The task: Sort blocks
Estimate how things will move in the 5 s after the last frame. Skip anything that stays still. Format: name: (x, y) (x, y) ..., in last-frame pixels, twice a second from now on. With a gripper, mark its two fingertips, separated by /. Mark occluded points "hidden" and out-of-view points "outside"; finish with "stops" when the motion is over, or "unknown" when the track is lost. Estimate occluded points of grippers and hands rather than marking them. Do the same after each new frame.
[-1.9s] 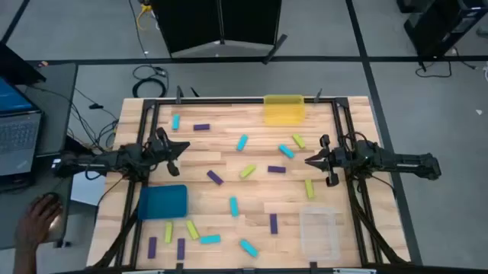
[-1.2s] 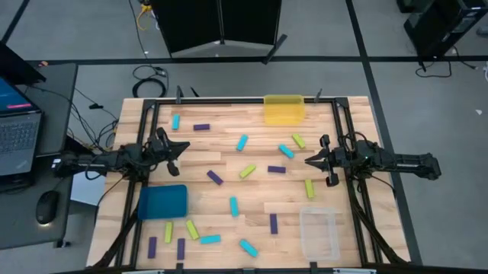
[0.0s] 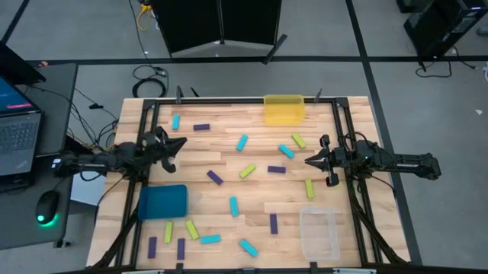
purple block: (215, 177) (215, 177) (215, 177) (215, 177) (215, 177) hidden hidden hidden hidden (284, 175) (319, 208)
robot's left gripper: (187, 139)/(187, 140) (185, 136)/(186, 137) (199, 122)/(202, 124) (220, 128)/(224, 137) (218, 165)/(216, 176) (219, 175)/(216, 186) (219, 176)/(217, 187) (219, 179)/(217, 184) (231, 177)/(229, 181) (289, 174)/(289, 180) (322, 206)/(321, 212)
robot's right gripper: (305, 162)/(305, 160) (305, 162)/(305, 160) (321, 137)/(321, 135) (323, 121)/(323, 120) (326, 118)/(327, 117) (326, 119)/(326, 118) (324, 120)/(324, 119) (324, 120)/(324, 119) (324, 120)/(324, 119) (334, 114)/(334, 113) (350, 109)/(350, 108)

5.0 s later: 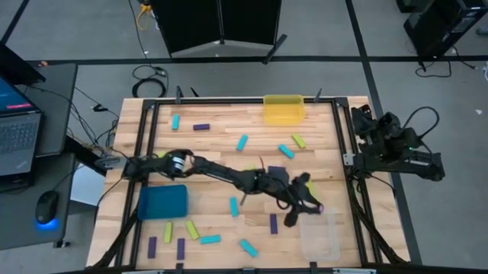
purple block: (319, 208) (321, 221) (311, 223) stops
turquoise block: (287, 151) (287, 151) (287, 151) (287, 151) (287, 151) (287, 151) (287, 151) (287, 151) (286, 151) (274, 147) (242, 155)
robot's left gripper: (322, 206)/(321, 212) (325, 219)/(322, 227) (323, 209)/(318, 224) (320, 181)/(318, 192) (272, 145)/(273, 152) (220, 129)/(223, 134) (217, 133)/(219, 138) (217, 133)/(219, 138) (217, 133)/(219, 138) (217, 133)/(219, 138) (210, 131)/(210, 136)
robot's right gripper: (350, 109)/(350, 108) (332, 113)/(331, 111) (327, 117)/(327, 115) (300, 117)/(301, 115) (292, 128)/(293, 126) (275, 139)/(278, 135) (281, 150)/(287, 142) (280, 153)/(288, 143) (281, 154)/(286, 148) (280, 152)/(283, 149) (237, 155)/(239, 151)

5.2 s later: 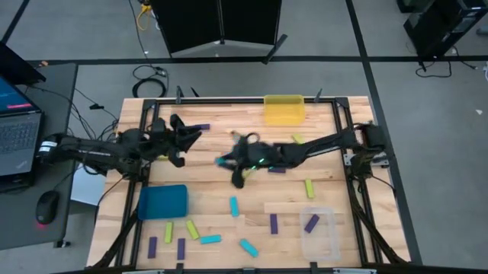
turquoise block: (223, 161) (186, 191) (175, 203) (172, 205) (168, 206) stops
robot's left gripper: (201, 127)/(201, 132) (192, 127)/(191, 132) (192, 127)/(191, 132) (193, 128)/(192, 133) (192, 129)/(191, 135) (203, 131)/(206, 135) (180, 141)/(183, 148) (172, 142)/(174, 156) (167, 148)/(168, 161) (167, 150)/(169, 162) (166, 154)/(166, 161)
robot's right gripper: (217, 167)/(218, 161) (177, 196)/(177, 189) (170, 209)/(169, 203) (170, 206)/(168, 190) (182, 169)/(183, 158) (245, 139)/(250, 130) (262, 137)/(266, 128) (260, 145)/(264, 136) stops

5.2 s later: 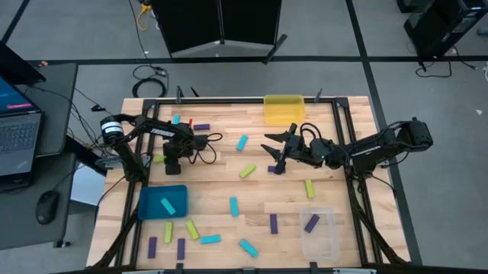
lime green block: (162, 158) hidden hidden hidden hidden (274, 116) stops
purple block: (277, 169) (277, 169) (277, 169) (277, 169) (277, 169) (277, 169) (277, 169) (277, 169) (277, 169) (280, 171) (312, 201)
robot's left gripper: (166, 156)/(166, 160) (176, 150)/(176, 154) (243, 121)/(245, 125) (274, 103)/(277, 106) (274, 95)/(281, 102) (257, 92)/(263, 99) (221, 115)/(226, 124) (215, 128)/(219, 138) (216, 137)/(219, 148) (218, 148)/(219, 160) (224, 155)/(226, 166)
robot's right gripper: (261, 145)/(264, 135) (261, 144)/(264, 135) (282, 129)/(286, 118) (298, 136)/(301, 123) (297, 139)/(301, 126) (283, 151)/(287, 140) (276, 173)/(277, 163) (274, 177)/(275, 165) (276, 172)/(277, 167) (276, 171)/(277, 166) (312, 206)/(311, 201)

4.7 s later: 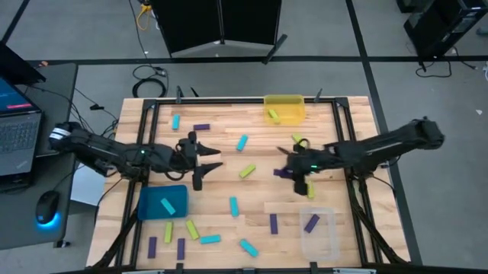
purple block: (283, 173) (314, 213) (319, 233) stops
robot's left gripper: (221, 152)/(223, 163) (224, 155)/(226, 166) (216, 172)/(218, 183) (184, 215)/(189, 225) (179, 257)/(189, 262) (178, 256)/(190, 259) (174, 253)/(187, 256) (175, 253)/(187, 256) (176, 252)/(188, 256) (178, 253)/(189, 256) (181, 254)/(187, 256)
robot's right gripper: (282, 178)/(282, 173) (321, 220)/(321, 215) (309, 228)/(308, 210) (292, 198)/(294, 181) (280, 193)/(281, 176) (280, 198)/(279, 181) (280, 203)/(278, 186) stops

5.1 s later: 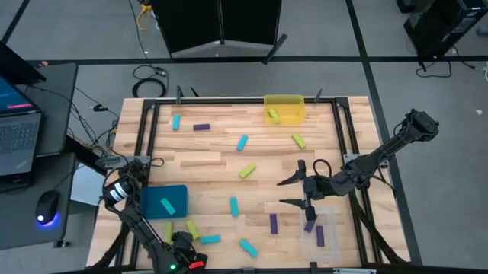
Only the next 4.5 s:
purple block: hidden hidden hidden (224, 217) (258, 200) (296, 190) (315, 207) (318, 222) stops
robot's left gripper: (181, 254)/(187, 256) (179, 252)/(185, 254) (190, 248)/(196, 250) (214, 225)/(220, 228) (257, 201)/(262, 206) (296, 190)/(299, 195) (316, 211)/(317, 216) (315, 219)/(316, 227) (313, 204)/(316, 218) (287, 200)/(292, 212)
robot's right gripper: (279, 200)/(277, 185) (279, 200)/(277, 185) (279, 200)/(277, 184) (279, 198)/(277, 182) (291, 188)/(287, 169) (324, 159)/(321, 137) (331, 152)/(328, 131) (328, 155)/(325, 134) (322, 161)/(319, 141) (305, 175)/(302, 156)

